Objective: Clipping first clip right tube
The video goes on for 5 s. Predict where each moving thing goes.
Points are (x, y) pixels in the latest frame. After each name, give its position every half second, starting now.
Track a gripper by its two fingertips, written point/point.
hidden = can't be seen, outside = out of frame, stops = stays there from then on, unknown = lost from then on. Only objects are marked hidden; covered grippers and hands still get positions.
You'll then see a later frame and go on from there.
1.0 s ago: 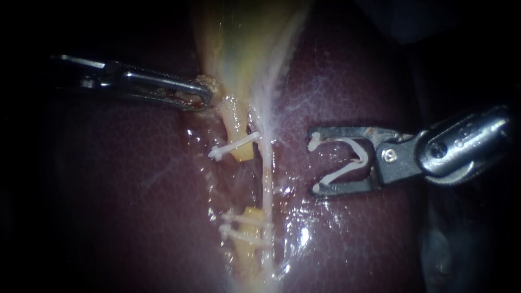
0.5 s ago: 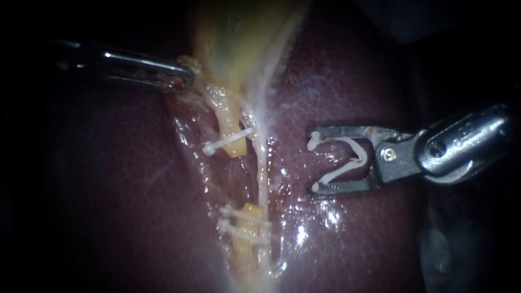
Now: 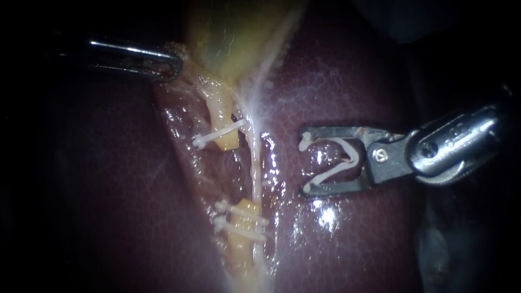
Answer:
white surgical clip: (332, 160) (307, 177) (293, 190) (280, 190) (267, 190) (260, 193) (259, 219) (259, 226) (258, 228) (256, 231) (254, 233)
clipped yellow duct stump: (242, 231) (242, 231) (242, 233) (240, 234) (239, 236) (239, 238) (239, 241) (235, 247) (230, 253) (226, 257) (223, 263)
right gripper: (301, 133)/(304, 193) (280, 153)/(278, 208) (268, 172)/(265, 218) (256, 175)/(253, 216) (244, 178)/(240, 214) (237, 181)/(233, 219) (234, 206)/(236, 248) (232, 214)/(235, 257) (230, 217)/(234, 261) (228, 222)/(231, 261) (224, 234)/(226, 257)

